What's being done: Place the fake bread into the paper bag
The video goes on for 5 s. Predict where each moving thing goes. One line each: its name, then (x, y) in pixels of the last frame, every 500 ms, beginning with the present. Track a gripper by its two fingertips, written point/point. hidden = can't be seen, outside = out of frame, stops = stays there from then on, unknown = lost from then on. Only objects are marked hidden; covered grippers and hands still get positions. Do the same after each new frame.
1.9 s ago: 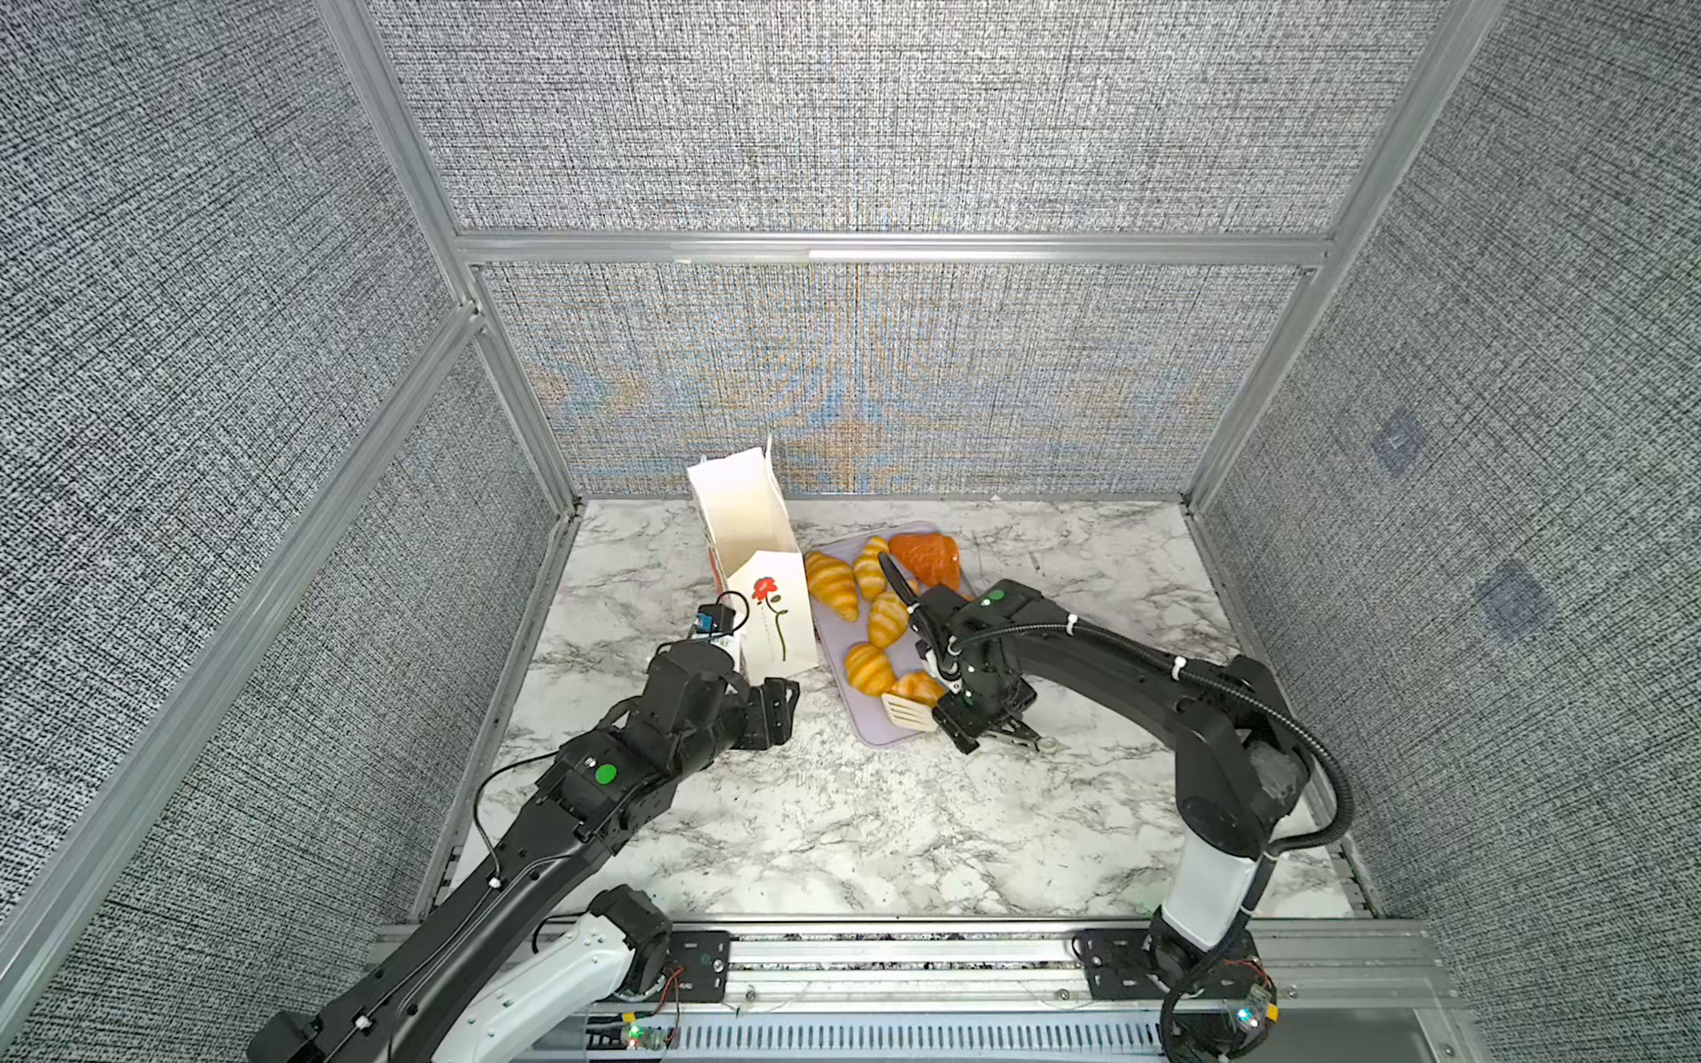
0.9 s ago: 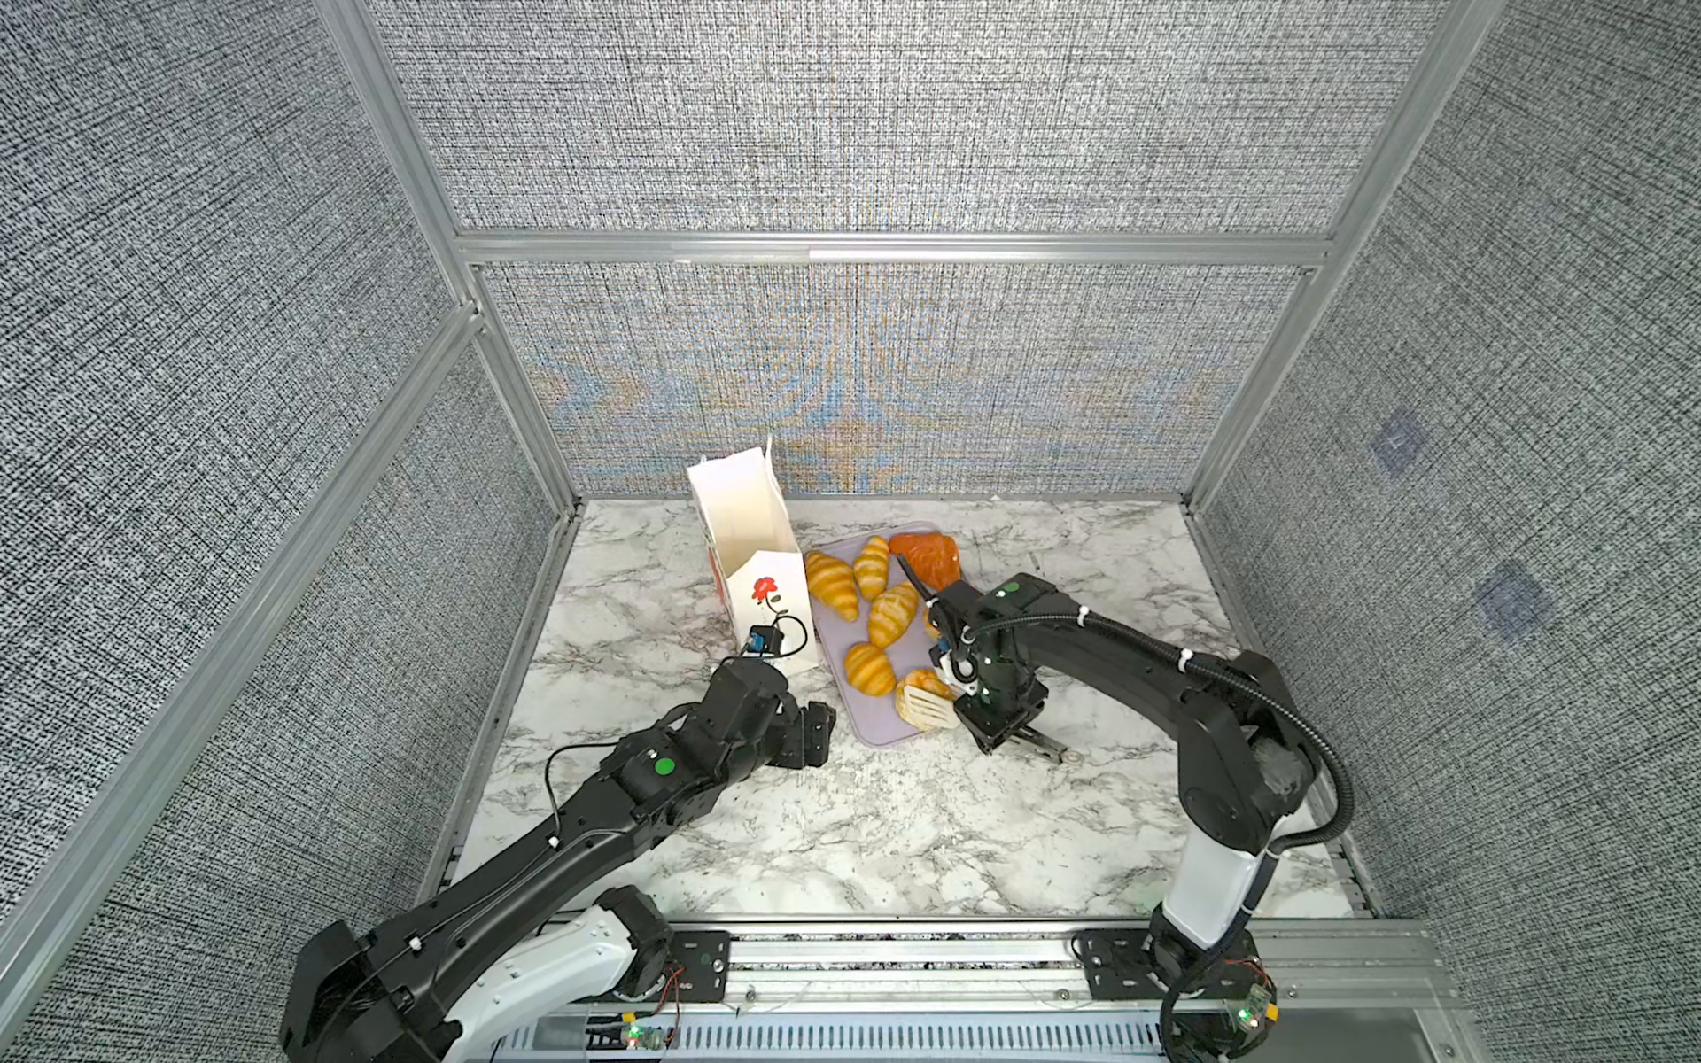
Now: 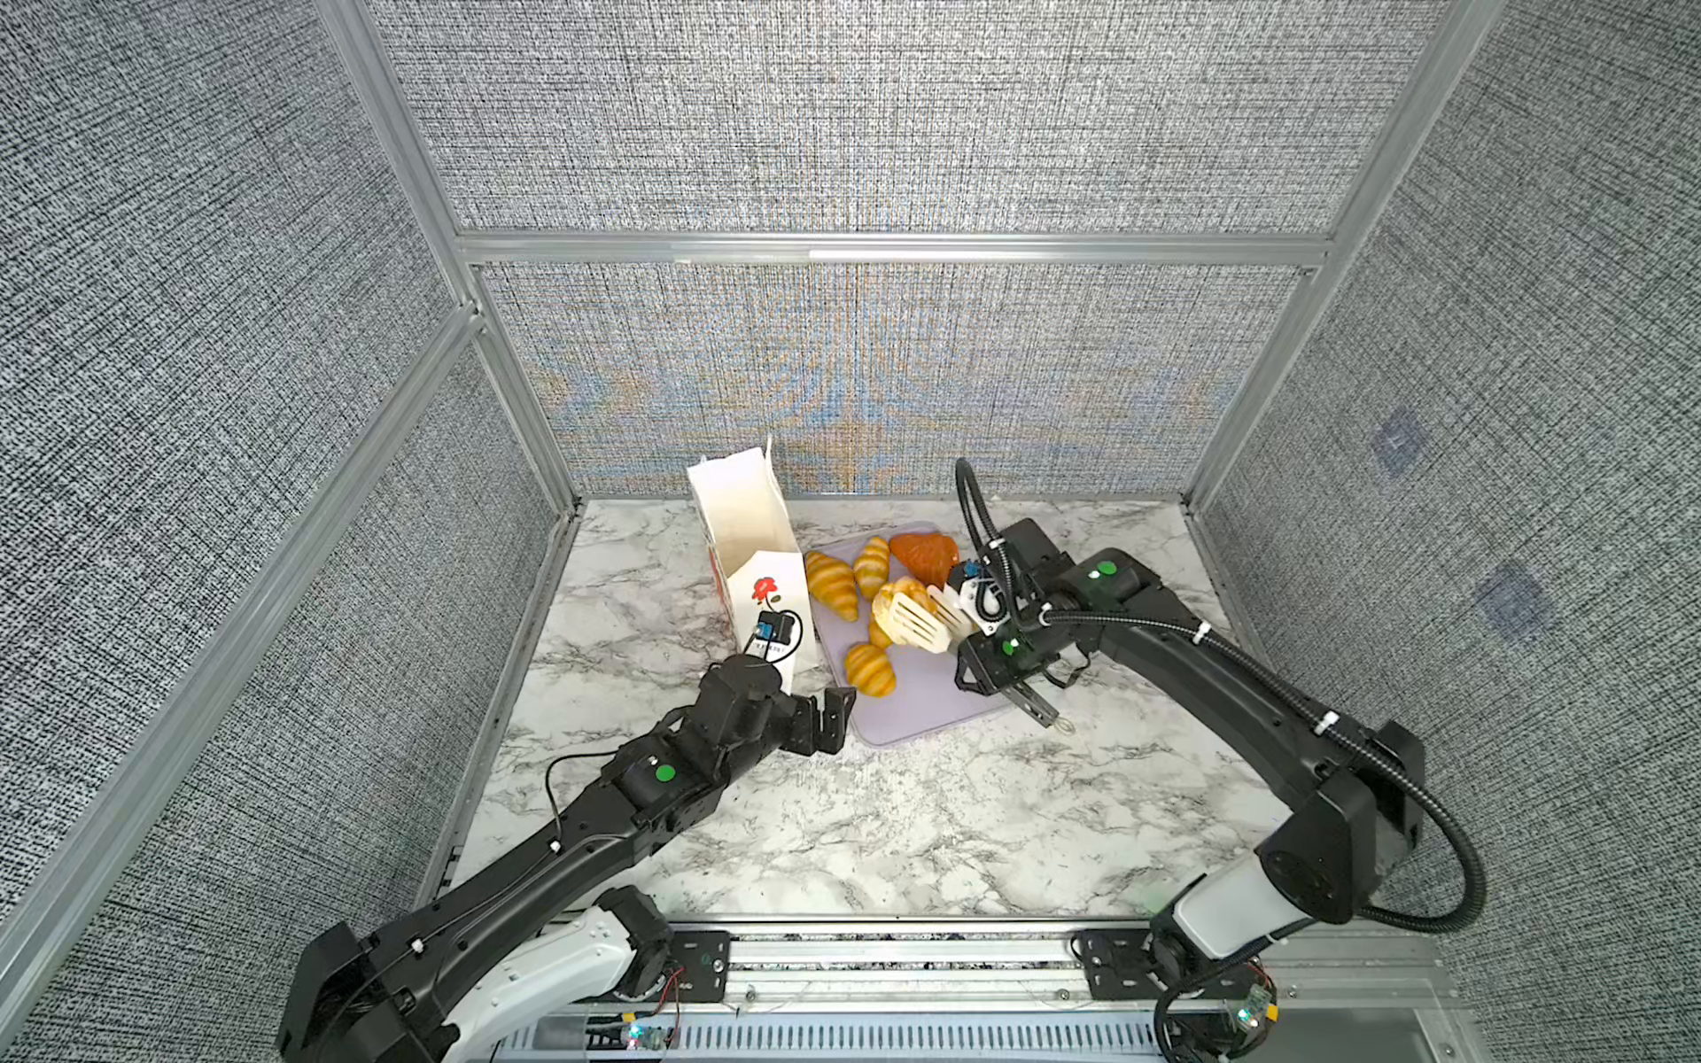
round golden bread roll: (904, 611) (862, 539) (801, 504) (761, 496) hidden hidden hidden hidden hidden hidden hidden
left gripper: (832, 688)/(853, 691) (817, 648)/(836, 649) (776, 628)/(794, 626) (744, 631)/(760, 628) (737, 637)/(752, 634) (741, 647)/(758, 644) (767, 679)/(789, 678) (796, 717)/(819, 719) (810, 732)/(830, 736) (818, 735)/(836, 740) (823, 741)/(842, 743)
right gripper: (882, 606)/(912, 590) (843, 539)/(874, 522) (785, 505)/(815, 486) (745, 496)/(776, 478) (733, 499)/(779, 473) (745, 507)/(806, 477) (815, 588)/(877, 552) (851, 671)/(904, 632) (850, 686)/(898, 648) (845, 677)/(890, 642) (848, 672)/(888, 647)

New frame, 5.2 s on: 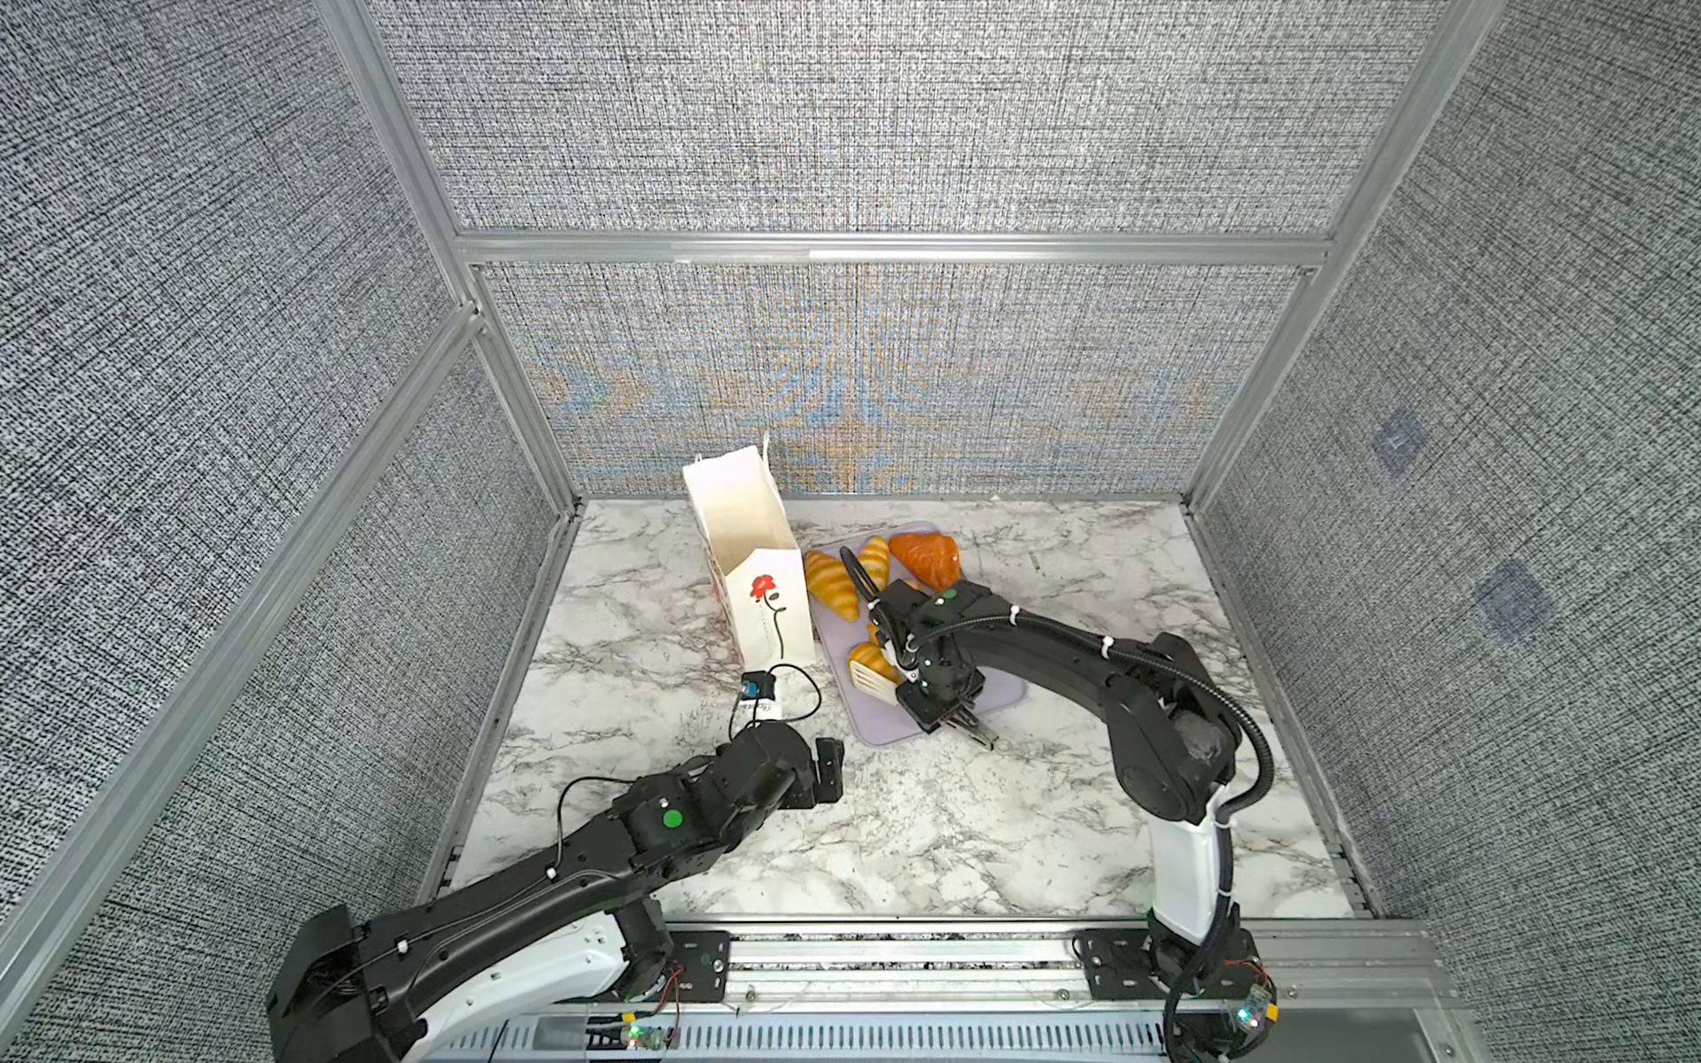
round ridged bun: (874, 664) (882, 672) (888, 643) (878, 613) (843, 555) (781, 513) (744, 489) (744, 508) (755, 518) hidden hidden
left gripper: (821, 739)/(840, 741) (827, 736)/(845, 739) (840, 733)/(858, 733) (826, 708)/(847, 701) (796, 675)/(815, 665) (765, 651)/(781, 643) (763, 651)/(781, 648) (752, 654)/(771, 651) (773, 656)/(792, 656) (779, 656)/(800, 654) (797, 663)/(817, 662)
right gripper: (853, 672)/(888, 648) (872, 675)/(898, 654) (877, 648)/(904, 627) (872, 613)/(899, 594) (839, 558)/(868, 539) (781, 516)/(811, 497) (741, 492)/(771, 473) (736, 508)/(768, 486) (734, 505)/(779, 476) (754, 522)/(805, 491) (811, 554)/(864, 522)

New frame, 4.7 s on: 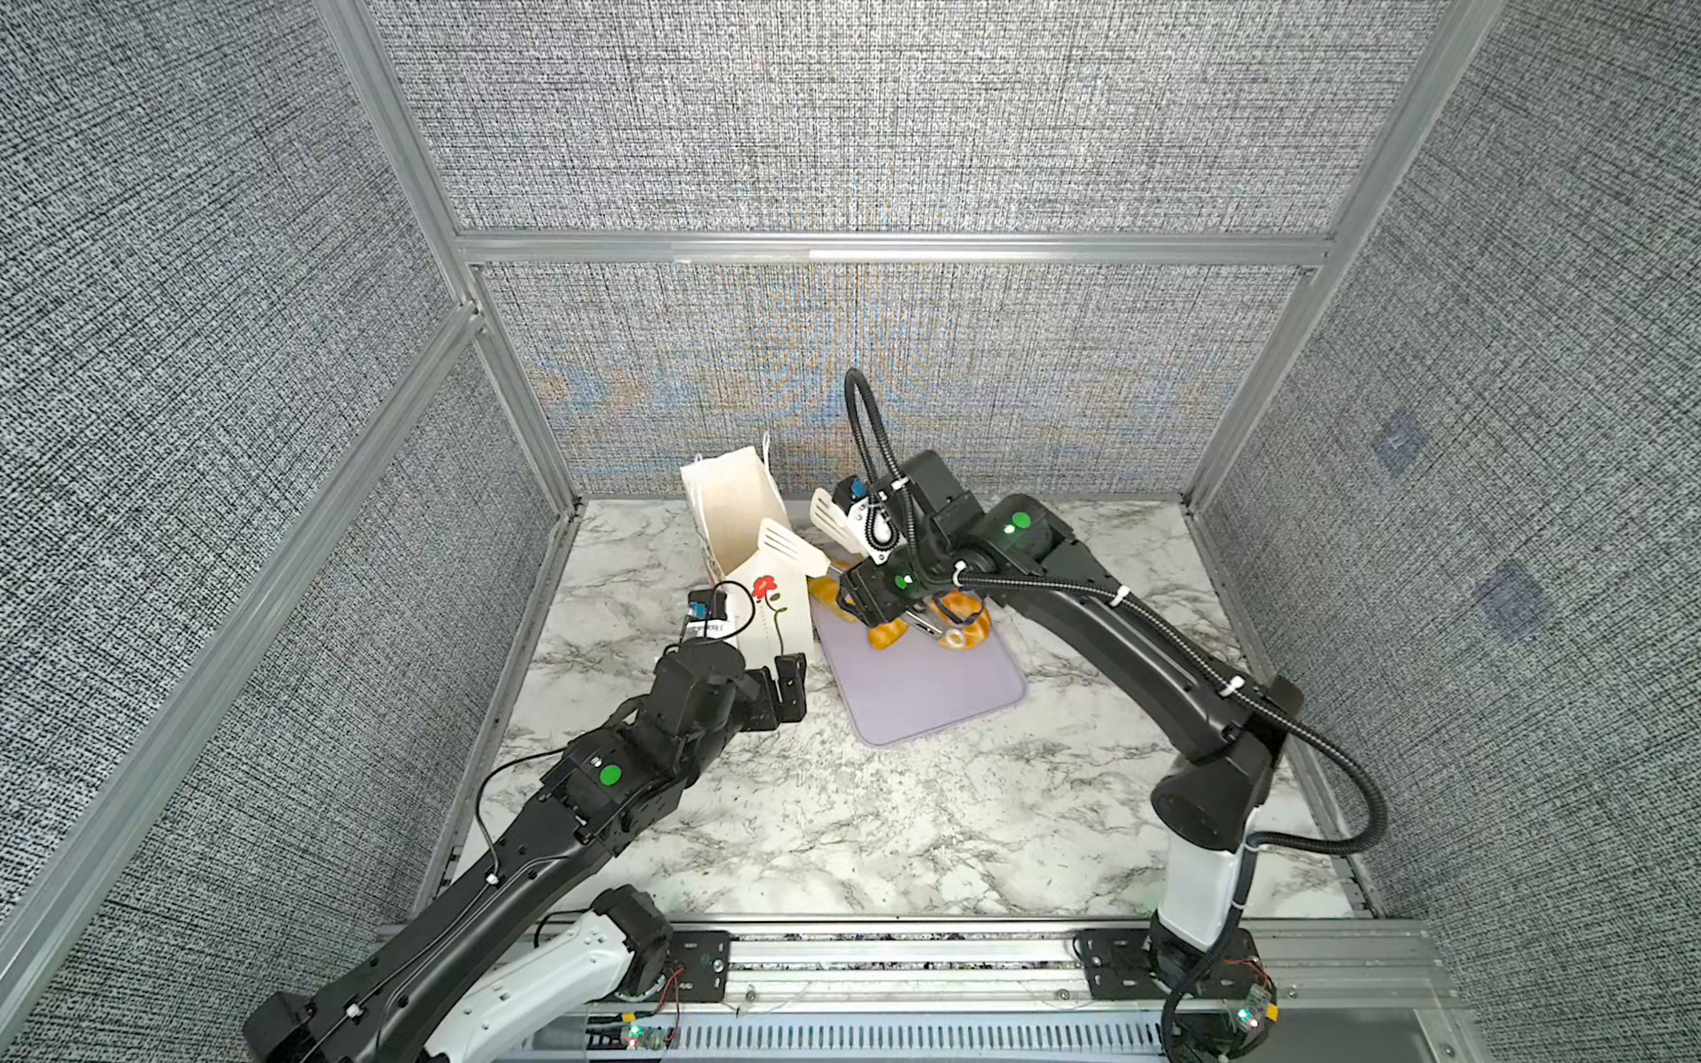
left gripper: (781, 656)/(803, 654) (808, 667)/(827, 667) (835, 675)/(853, 679) (852, 681)/(871, 687) (857, 684)/(877, 690) (854, 690)/(875, 695) (854, 695)/(875, 698) (863, 696)/(884, 702) (871, 697)/(893, 703) stops
right gripper: (763, 529)/(816, 497) (843, 571)/(896, 539) (892, 605)/(937, 574) (920, 625)/(959, 595) (914, 625)/(952, 595) (907, 634)/(941, 603) (912, 636)/(945, 605) (935, 619)/(967, 593) (945, 613)/(972, 594) (941, 619)/(962, 603) (943, 621)/(960, 607)

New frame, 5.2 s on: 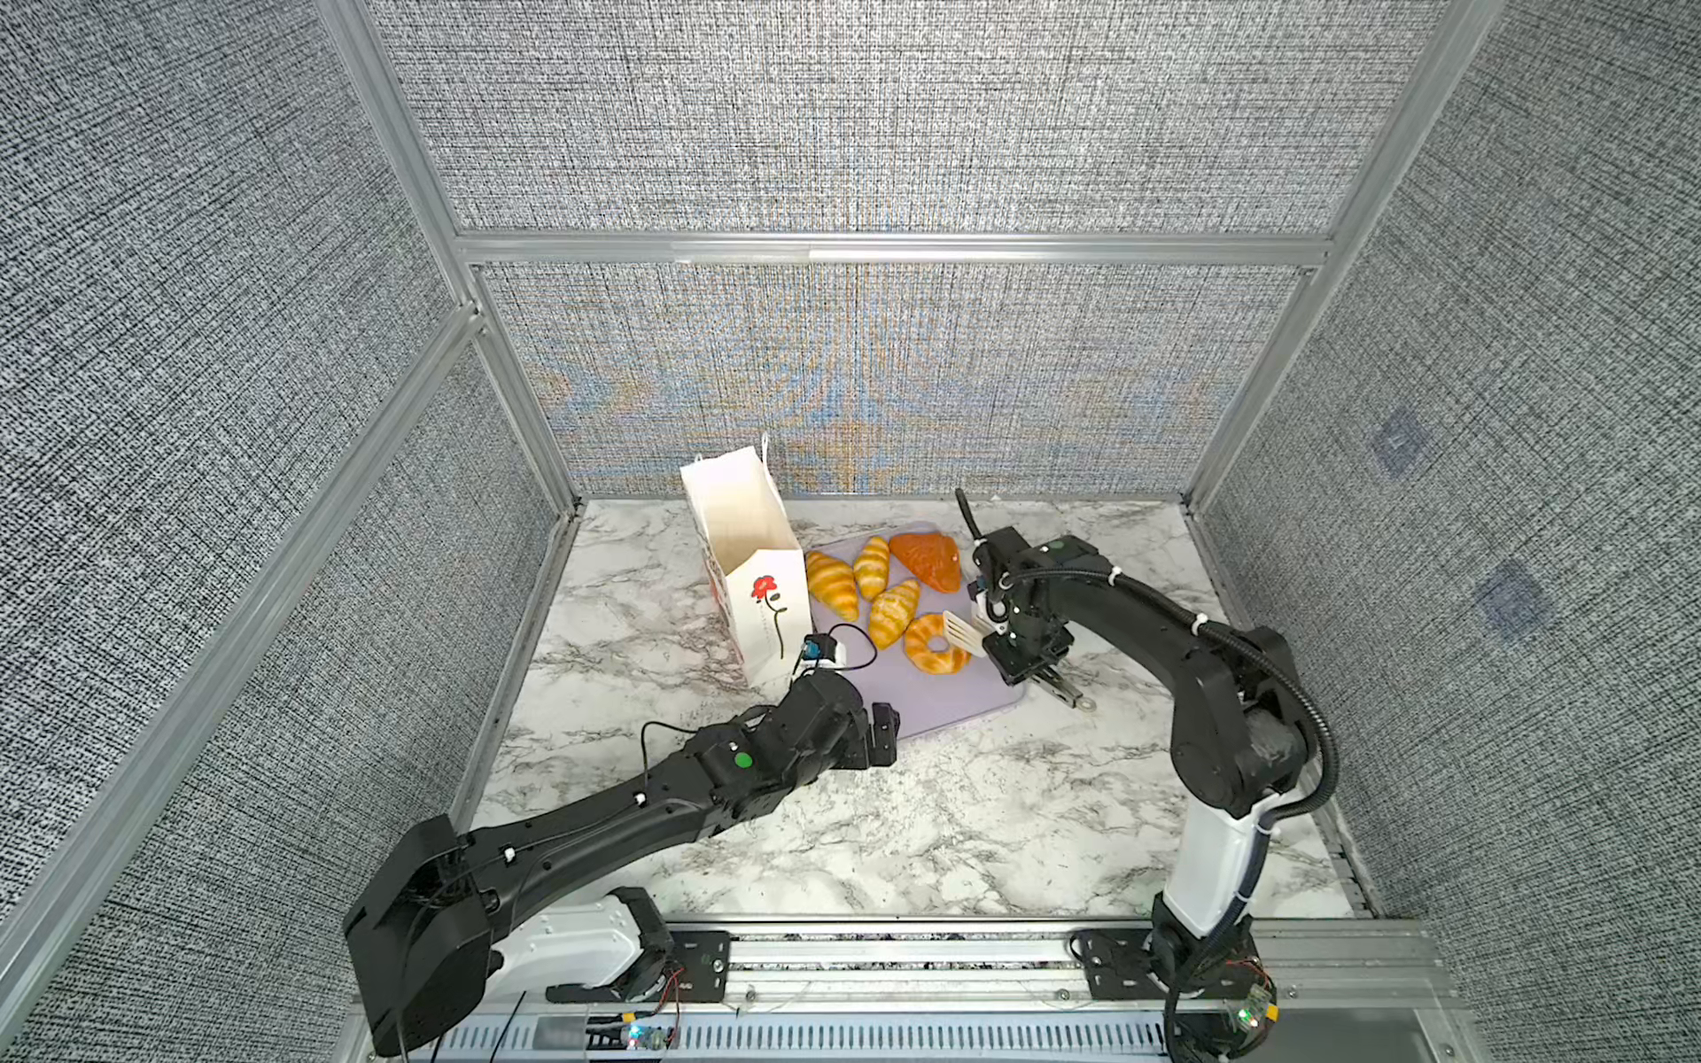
ring-shaped bread: (936, 643) (936, 643) (934, 643) (934, 642) (945, 644) (943, 628) (921, 600) (887, 573) (851, 547) (794, 528) (763, 508)
left gripper: (877, 702)/(896, 710) (875, 706)/(894, 712) (879, 707)/(896, 712) (882, 705)/(898, 711) (878, 706)/(896, 712) (879, 695)/(898, 701) (864, 677)/(883, 681) (838, 659)/(859, 659) (809, 643)/(830, 640) (756, 643)/(775, 640) (731, 646)/(747, 643)
right gripper: (944, 622)/(960, 609) (944, 624)/(957, 611) (937, 623)/(953, 610) (935, 619)/(950, 609) (948, 620)/(961, 612) (950, 604)/(963, 596) (928, 576)/(941, 568) (898, 550)/(911, 540) (865, 524)/(878, 513) (811, 504)/(825, 493) (779, 484)/(795, 470)

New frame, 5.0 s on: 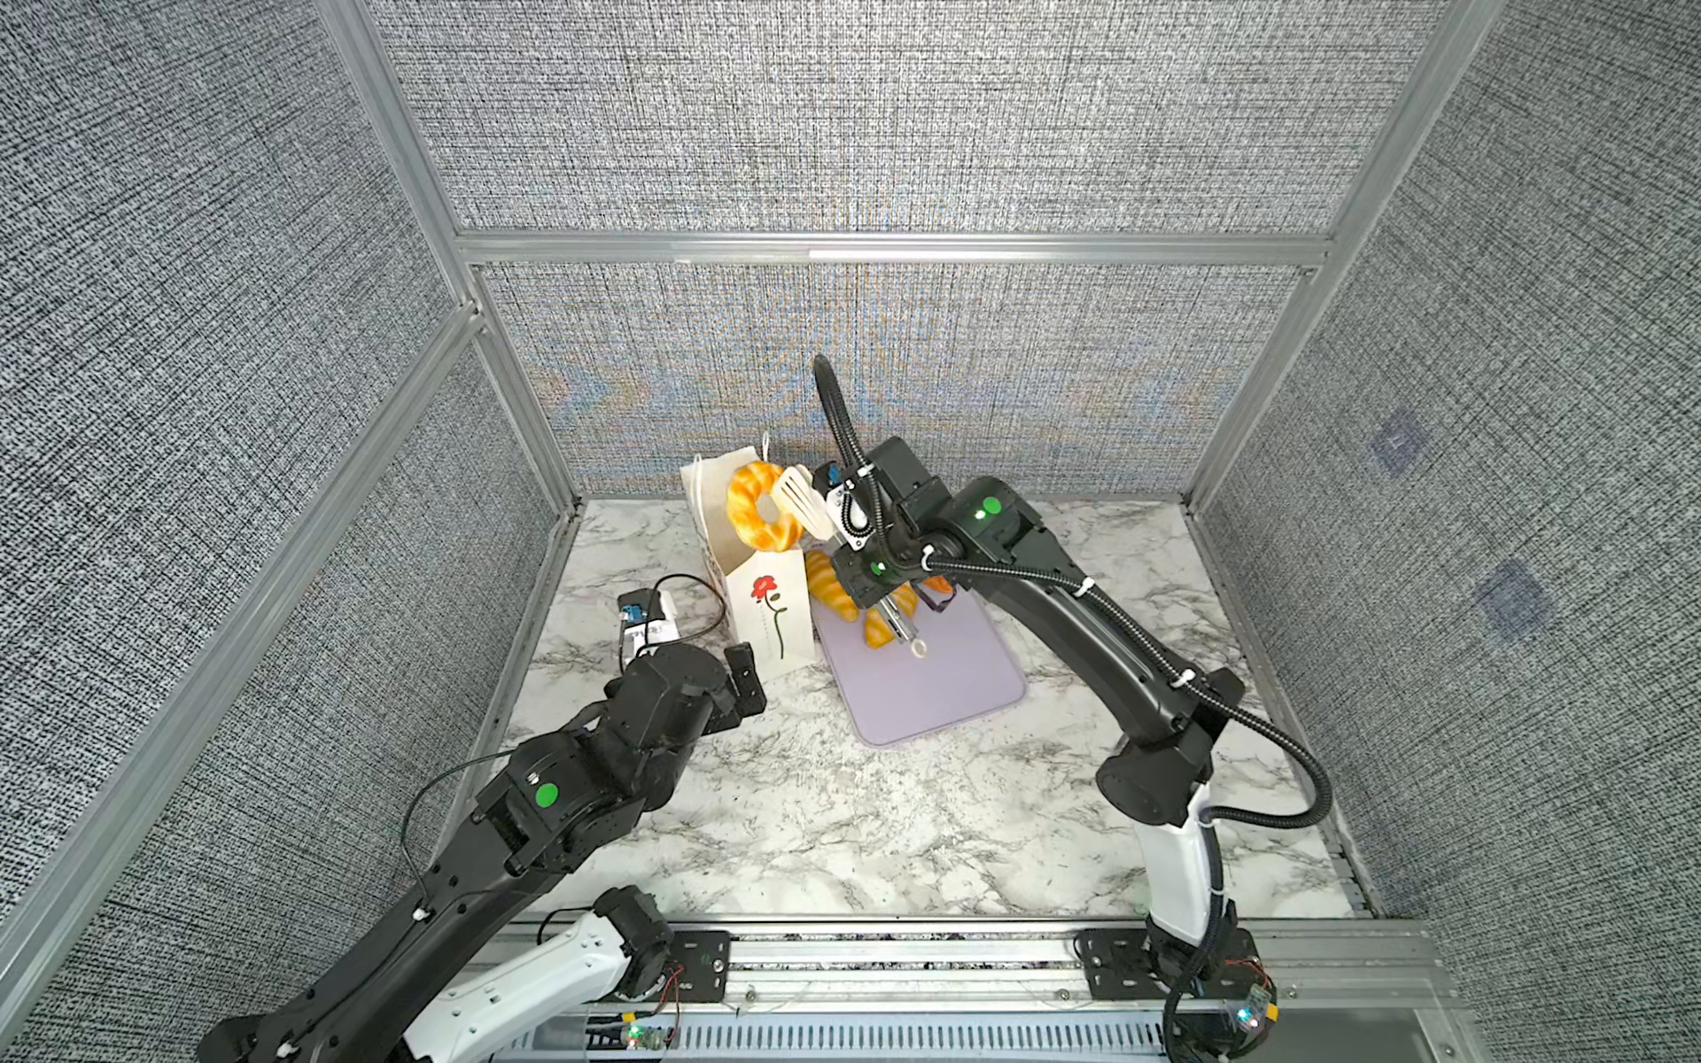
ring-shaped bread: (763, 508) (747, 502) (738, 500) (736, 498) (738, 513) (751, 565) stops
left gripper: (731, 646)/(747, 643) (731, 656)/(747, 654) (729, 661)/(747, 658) (722, 663)/(742, 661) (721, 666)/(741, 663) (725, 665)/(746, 662) (743, 657)/(762, 654) (772, 646)/(790, 646) (794, 656)/(813, 658) (806, 665)/(824, 670) (804, 673)/(823, 678)
right gripper: (779, 484)/(795, 470) (763, 481)/(779, 468) (756, 483)/(772, 472) (755, 484)/(771, 473) (750, 496)/(765, 485) (735, 512)/(787, 482) (746, 510)/(799, 481) (806, 525)/(867, 498) (871, 572)/(926, 543) (884, 618)/(925, 587) (869, 620)/(908, 592)

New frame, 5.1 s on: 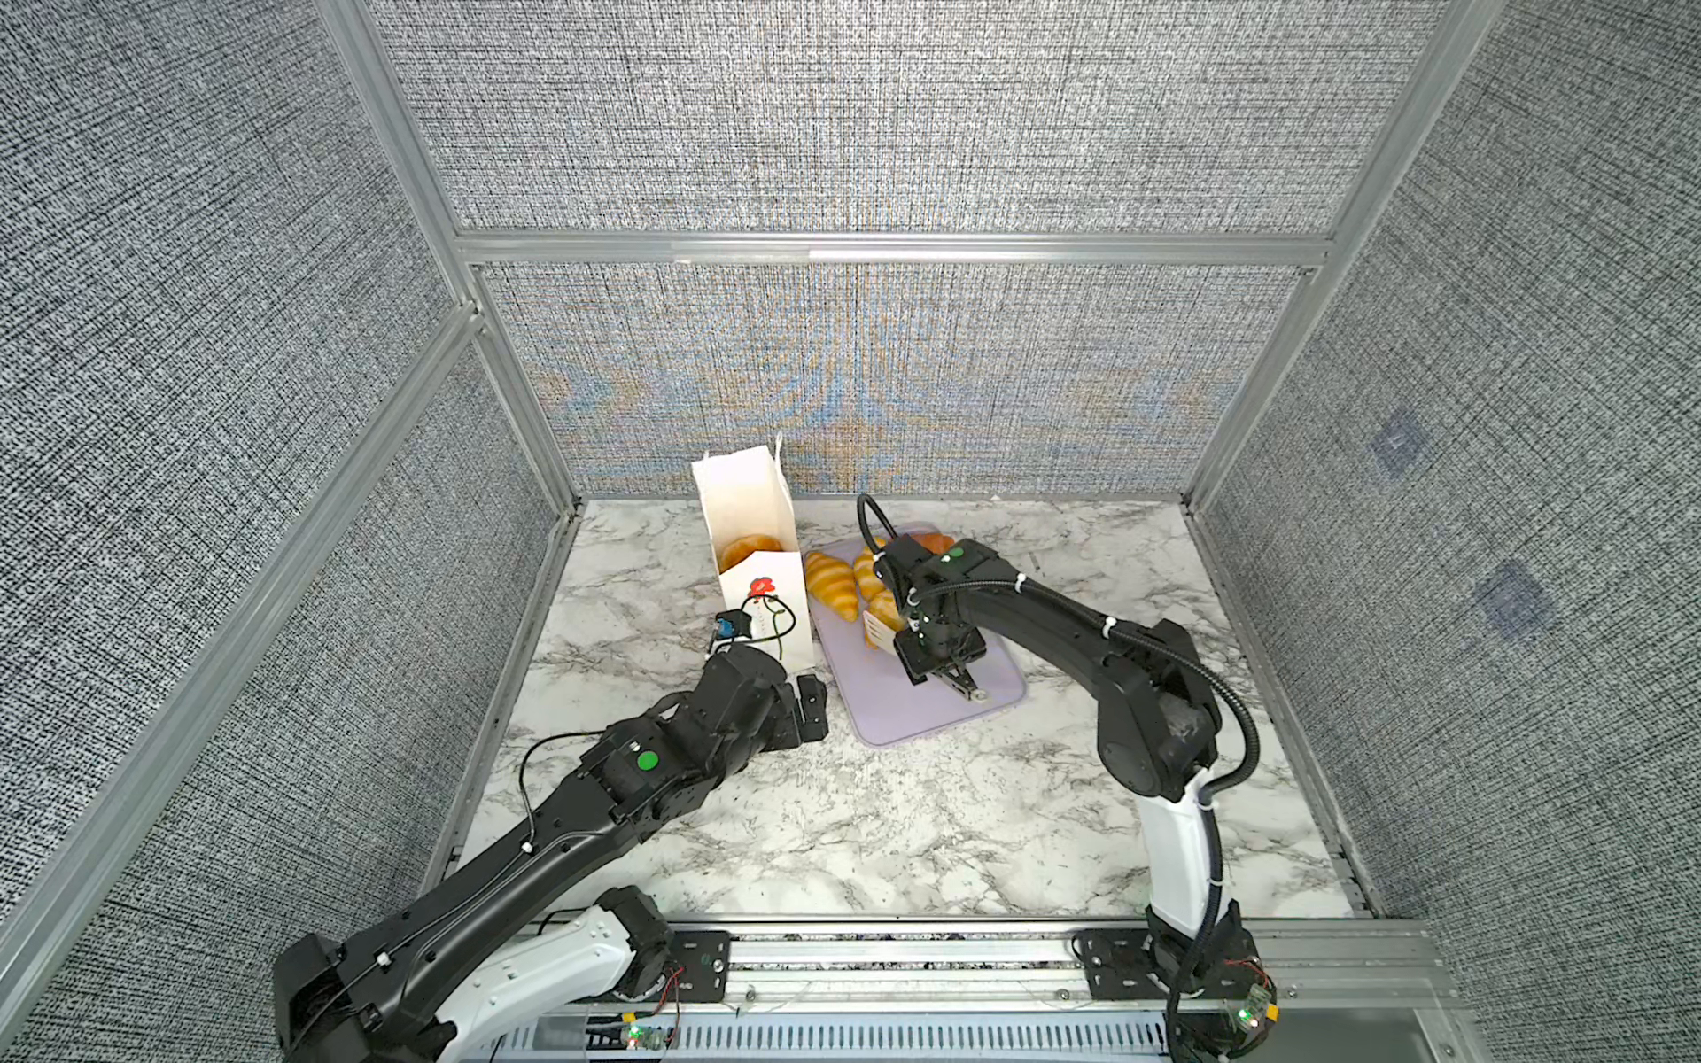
right gripper: (864, 617)/(904, 590) (877, 618)/(909, 593) (897, 619)/(924, 597) (887, 619)/(923, 593) (885, 615)/(922, 590) (898, 635)/(933, 605) (907, 649)/(942, 617) (911, 647)/(948, 611) (895, 633)/(934, 600) (888, 626)/(924, 597) (885, 622)/(917, 595)

